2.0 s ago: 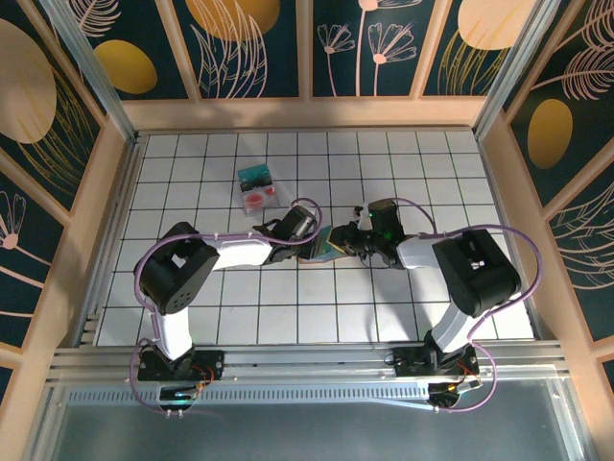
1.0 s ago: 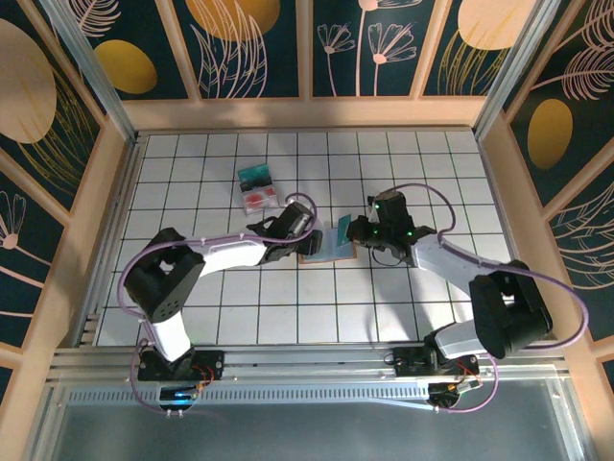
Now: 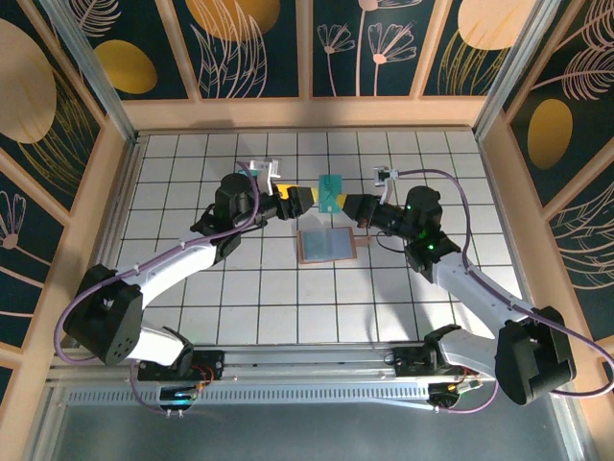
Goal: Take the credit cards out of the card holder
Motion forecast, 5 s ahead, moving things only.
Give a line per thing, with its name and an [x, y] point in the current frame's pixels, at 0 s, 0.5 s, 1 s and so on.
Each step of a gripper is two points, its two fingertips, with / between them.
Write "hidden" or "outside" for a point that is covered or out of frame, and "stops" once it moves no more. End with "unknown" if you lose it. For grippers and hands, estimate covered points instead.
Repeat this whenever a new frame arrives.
teal credit card: [330, 193] [325, 190] [319, 187] [297, 182] [274, 177] [256, 172] stops
robot's left gripper: [300, 186]/[316, 187] [317, 187]/[322, 188] [312, 179]/[312, 179] [261, 157]/[261, 157] [252, 160]/[252, 160] [253, 167]/[253, 167] [254, 166]/[254, 166] [253, 174]/[253, 174] [255, 174]/[255, 174] [258, 169]/[259, 173] [253, 158]/[256, 164]
robot's right gripper: [339, 195]/[339, 195] [334, 194]/[334, 194] [332, 196]/[339, 196] [353, 192]/[368, 194] [357, 193]/[377, 197] [357, 192]/[378, 197] [357, 193]/[378, 198] [356, 193]/[377, 198] [356, 193]/[377, 198] [355, 194]/[376, 198] [351, 198]/[370, 202]

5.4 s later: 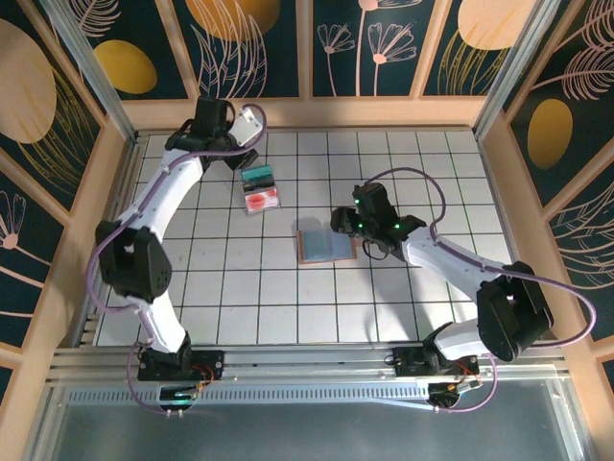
robot's left gripper: [237, 135]/[252, 150] [208, 150]/[244, 158] [195, 184]/[228, 176] [193, 195]/[222, 183] [190, 192]/[220, 180] [206, 195]/[239, 186] [229, 208]/[263, 203] [254, 227]/[287, 225] [265, 228]/[298, 228] [270, 235]/[302, 238] [269, 237]/[301, 239]
robot's right gripper: [336, 216]/[353, 218] [318, 235]/[336, 234] [308, 244]/[325, 241] [306, 249]/[324, 245] [309, 250]/[315, 249] [312, 253]/[316, 252] [316, 246]/[322, 245] [319, 238]/[328, 237] [334, 232]/[343, 232] [351, 234]/[360, 234] [366, 218]/[374, 220]

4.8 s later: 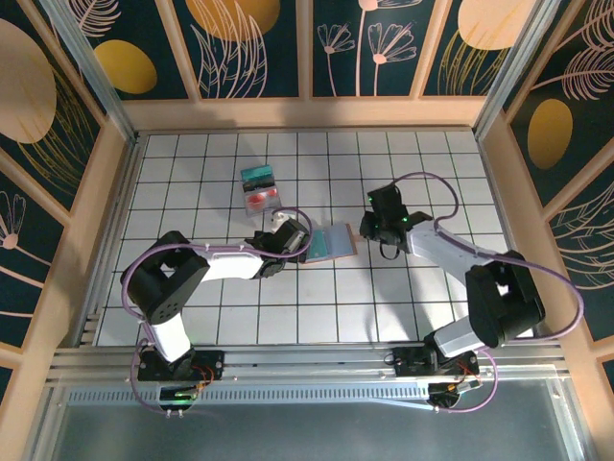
robot's right gripper: [366, 223]/[375, 225] [343, 222]/[350, 223] [320, 235]/[326, 236] [319, 239]/[325, 240] [320, 241]/[324, 242] [322, 242]/[323, 243] [325, 240]/[325, 240] [330, 241]/[330, 241] [330, 241]/[331, 241] [332, 240]/[332, 240] [326, 237]/[328, 238]

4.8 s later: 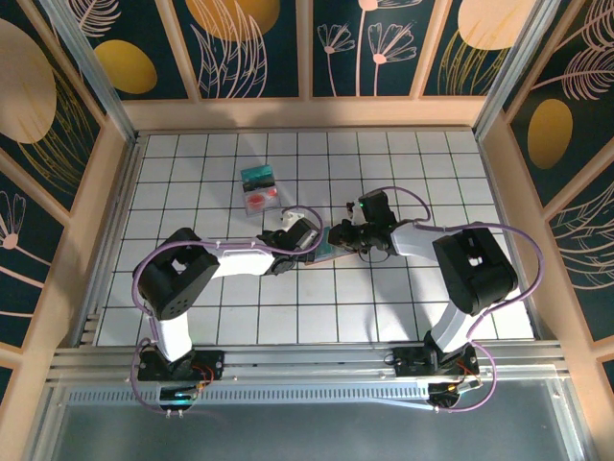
teal credit card: [323, 242] [325, 241] [326, 240] [325, 239] [327, 234] [334, 220] [342, 206] [329, 195] [323, 197] stops
robot's left gripper: [277, 236]/[309, 239] [277, 236]/[309, 239] [278, 236]/[310, 239] [280, 234]/[311, 238] [280, 234]/[312, 238] [276, 231]/[309, 235] [273, 202]/[304, 199] [298, 190]/[319, 192] [313, 189]/[319, 191] stops
robot's right gripper: [327, 237]/[330, 238] [327, 236]/[327, 236] [333, 236]/[333, 236] [328, 234]/[331, 235] [330, 237]/[330, 237] [343, 223]/[343, 223] [345, 207]/[345, 207] [334, 198]/[334, 198] [329, 199]/[329, 199] stops

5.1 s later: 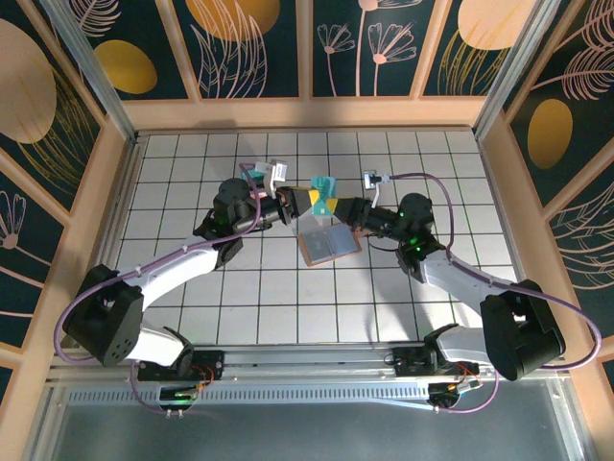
teal credit card: [322, 196] [313, 193] [282, 175] [265, 171] [258, 172] stops
robot's left gripper: [317, 190]/[317, 190] [308, 185]/[308, 185] [275, 169]/[275, 169] [264, 161]/[264, 161] [258, 162]/[258, 162] [258, 167]/[258, 167] [256, 166]/[256, 166] [258, 169]/[258, 169] [260, 176]/[260, 176] [260, 177]/[260, 178] [256, 169]/[258, 174]
robot's right gripper: [328, 199]/[328, 199] [336, 198]/[349, 194] [352, 196]/[379, 197] [365, 195]/[395, 202] [369, 194]/[400, 203] [368, 195]/[398, 206] [368, 195]/[398, 206] [367, 196]/[398, 206] [365, 197]/[396, 207] [362, 196]/[392, 206] [358, 196]/[388, 205]

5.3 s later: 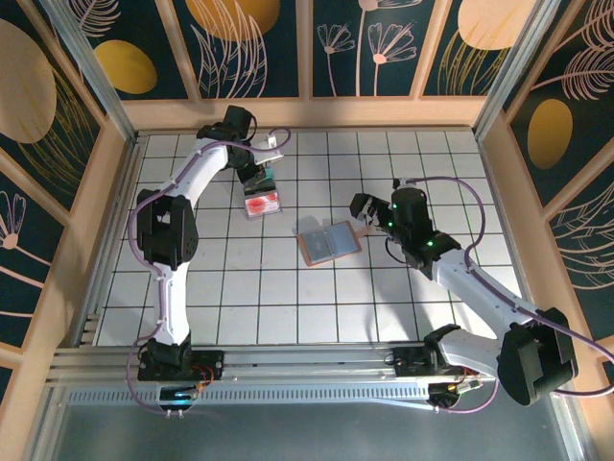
brown card holder with clear sleeves: [329, 244] [329, 244] [329, 244] [329, 244] [327, 245] [321, 247] stops
robot's left gripper: [258, 165]/[261, 172] [233, 132]/[261, 155] [203, 167]/[238, 166] [204, 196]/[234, 187] [204, 196]/[234, 185] [208, 196]/[240, 188] [213, 198]/[246, 192] [219, 204]/[253, 199] [238, 220]/[272, 220] [244, 229]/[277, 230] [254, 243]/[286, 248]
robot's right gripper: [357, 198]/[387, 206] [334, 214]/[355, 214] [314, 242]/[328, 237] [310, 250]/[328, 242] [309, 251]/[324, 245] [305, 253]/[313, 250] [309, 245]/[320, 243] [325, 243]/[336, 241] [336, 243]/[347, 243] [348, 229]/[356, 230] [326, 235]/[333, 236]

